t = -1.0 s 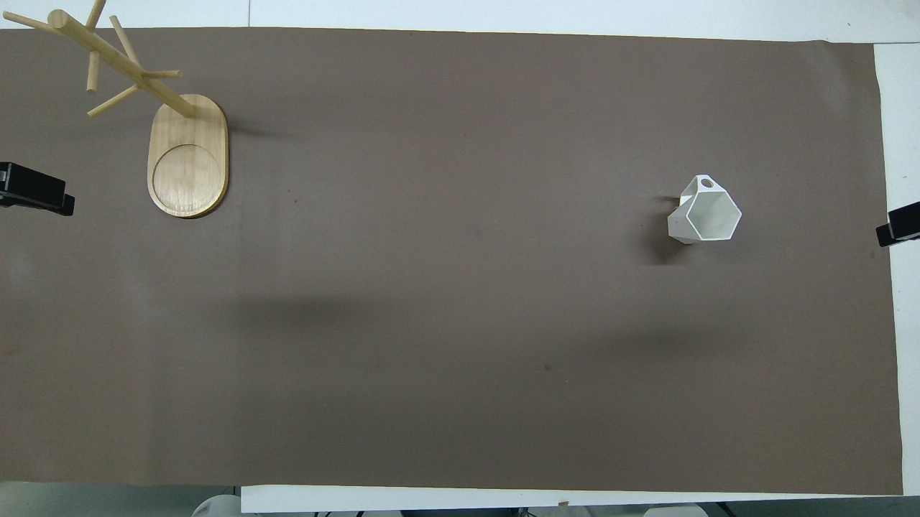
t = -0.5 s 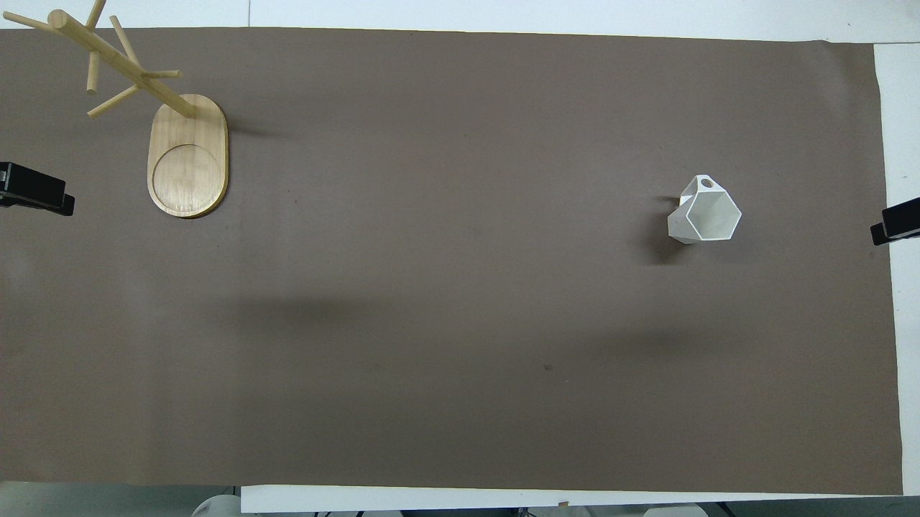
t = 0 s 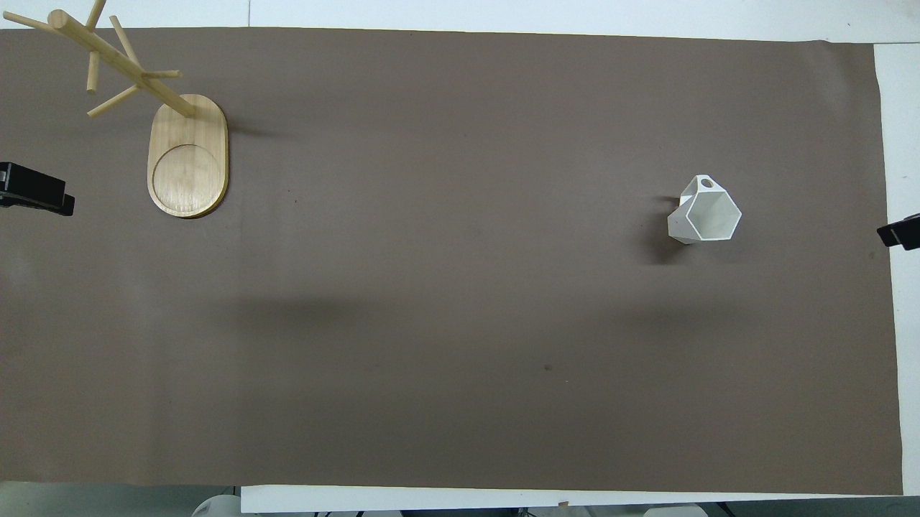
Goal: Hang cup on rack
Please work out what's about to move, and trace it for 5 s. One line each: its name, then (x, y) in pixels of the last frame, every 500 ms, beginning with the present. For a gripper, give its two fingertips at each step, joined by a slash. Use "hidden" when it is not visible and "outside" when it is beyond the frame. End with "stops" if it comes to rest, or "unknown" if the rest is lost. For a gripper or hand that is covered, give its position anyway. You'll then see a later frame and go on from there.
white faceted cup: (704, 211) (704, 211) (704, 211) (704, 211) (704, 211) (704, 211) (703, 215) (679, 206) (605, 165) (453, 155) (413, 164)
robot's left gripper: (62, 206)/outside (62, 206)/outside (62, 206)/outside (62, 206)/outside (62, 206)/outside (62, 205)/outside (66, 206)/outside (70, 206)/outside (122, 178)/(43, 173) (317, 165)/(245, 172) (391, 158)/(324, 166)
robot's right gripper: outside/(889, 235) (903, 162)/(889, 220) (831, 161)/(833, 218) (750, 188)/(755, 239) (716, 199)/(724, 249) (702, 200)/(710, 250) (684, 202)/(692, 252) (672, 207)/(678, 247) (582, 149)/(585, 193) (434, 154)/(431, 198) (404, 157)/(399, 202)

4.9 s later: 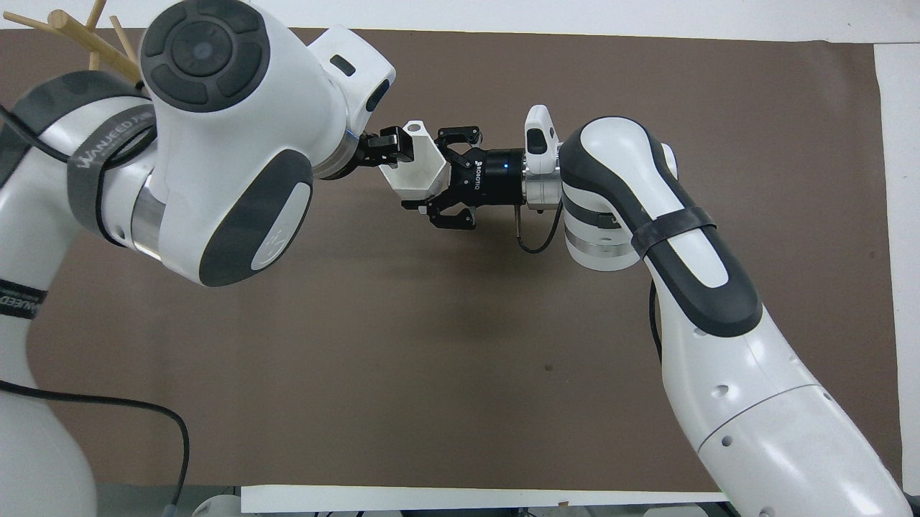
white faceted cup: (414, 164) (411, 165) (411, 166) (410, 161) (388, 144) (309, 93) (260, 92) (223, 97) (200, 88) (187, 92) (185, 83)
robot's left gripper: (388, 158)/(320, 165) (393, 170)/(347, 178) (392, 186)/(383, 188) (389, 180)/(385, 181) (366, 166)/(363, 167) (278, 111)/(276, 113) (231, 120)/(230, 122) (197, 128)/(195, 130) (177, 116)/(176, 117) (163, 124)/(161, 126) (152, 131)/(127, 152)
robot's right gripper: (406, 156)/(402, 201) (403, 157)/(398, 202) (403, 159)/(398, 204) (413, 149)/(406, 205) (489, 117)/(483, 176) (654, 134)/(654, 191) (755, 118)/(740, 175) (837, 150)/(793, 190) outside/(872, 221) outside/(886, 243) outside/(871, 240)

